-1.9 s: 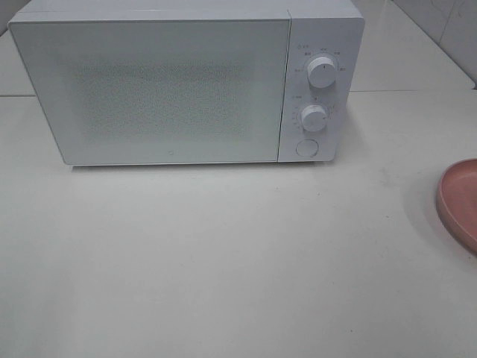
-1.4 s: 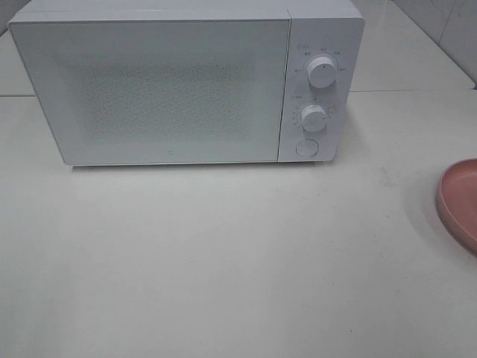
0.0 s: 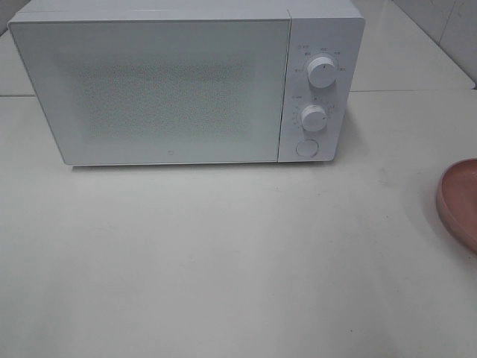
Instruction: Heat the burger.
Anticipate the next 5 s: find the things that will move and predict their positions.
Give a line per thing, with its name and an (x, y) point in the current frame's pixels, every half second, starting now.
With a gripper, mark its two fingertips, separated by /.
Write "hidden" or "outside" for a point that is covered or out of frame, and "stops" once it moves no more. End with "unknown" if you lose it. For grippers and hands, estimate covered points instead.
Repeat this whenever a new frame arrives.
black robot gripper: outside outside outside outside (432, 117)/(446, 117) (395, 139)/(408, 139) (361, 170)/(373, 170) (356, 171)/(366, 174) (357, 170)/(363, 176) (359, 169)/(362, 177) (351, 168)/(352, 176)

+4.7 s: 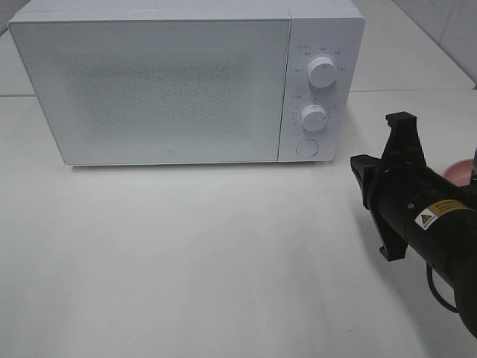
white microwave door: (158, 92) (158, 92) (158, 92) (158, 92) (158, 92) (158, 92) (158, 92) (158, 92) (158, 92) (156, 105) (119, 142)
black robot gripper: (360, 169)/(361, 177) (344, 168)/(346, 176) (333, 162)/(334, 169) (317, 160)/(318, 166) (314, 147)/(315, 153) (309, 150)/(309, 155) (306, 149)/(307, 155) (306, 147)/(307, 152) (305, 146)/(305, 151) stops

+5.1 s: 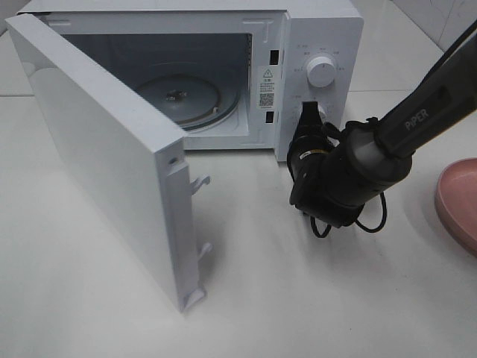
white microwave door: (110, 151) (57, 181) (50, 183) (44, 186) stops
black robot gripper: (302, 146)/(303, 151) (303, 146)/(304, 151) (301, 145)/(303, 150) (298, 144)/(301, 150) (304, 159)/(312, 166) (317, 185)/(332, 194) (376, 239)/(414, 233) (406, 228)/(449, 223) (404, 227)/(440, 226) (435, 212)/(467, 207) (438, 217)/(465, 209)

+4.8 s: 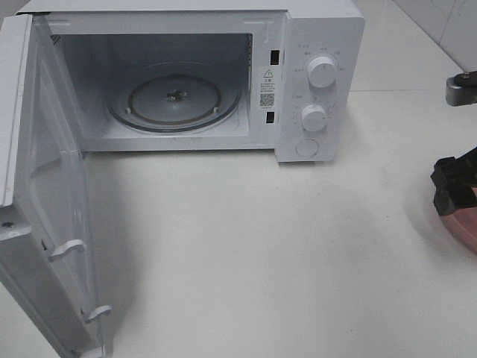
pink plate: (468, 205) (468, 205) (468, 205) (468, 205) (468, 205) (468, 207) (469, 208) (469, 209) (470, 211) (471, 213) (473, 222)
black robot gripper: (445, 213)/(474, 206) (428, 222)/(452, 215) (420, 228)/(442, 219) (414, 230)/(437, 222) (423, 234)/(444, 224) (440, 228)/(448, 222) (440, 232)/(449, 226) (440, 236)/(449, 229) (444, 243)/(453, 236) (449, 252)/(458, 245) (464, 259)/(470, 251)

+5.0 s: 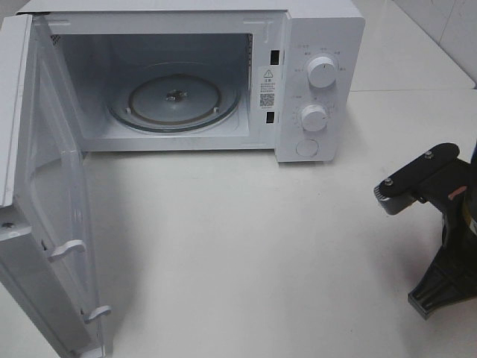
pink plate: (473, 222) (470, 231) (461, 226) (452, 221) (443, 216) (404, 213) (365, 209) (320, 208) (271, 208) (242, 215) (228, 221)
burger: hidden hidden hidden hidden (461, 182) (412, 174) (362, 166) (313, 162) (263, 159) (232, 166) (217, 171)
black robot gripper: (464, 259)/(470, 251) (468, 252)/(473, 243) (468, 241)/(473, 231) (468, 230)/(473, 219) (468, 219)/(473, 207) (431, 207)/(435, 195) (395, 194)/(397, 182) (355, 189)/(356, 177) (312, 190)/(313, 179) (286, 194)/(287, 182) (273, 192)/(274, 180)

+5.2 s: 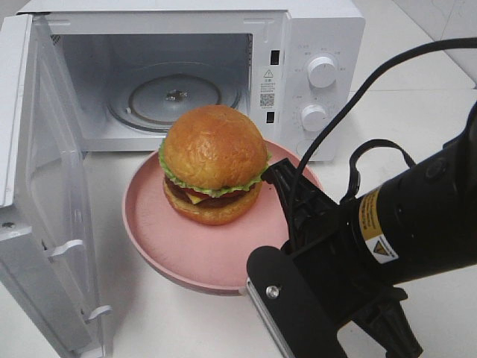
pink plate: (224, 216) (230, 193) (218, 187) (198, 167) (178, 147) (168, 134) (166, 126) (163, 117) (161, 109) (162, 102) (165, 94)
burger: (215, 164) (219, 147) (209, 146) (192, 127) (175, 108) (167, 96) (165, 89) (163, 82) (161, 75) (161, 69) (162, 63)
black robot gripper: (268, 183)/(269, 171) (268, 154)/(269, 142) (247, 148)/(247, 137) (224, 131)/(225, 120) (202, 114)/(202, 102) (191, 103)/(191, 92) (186, 97)/(186, 86) (182, 90)/(182, 81) (178, 84)/(178, 75) (177, 78)/(177, 69) (179, 72)/(179, 63)

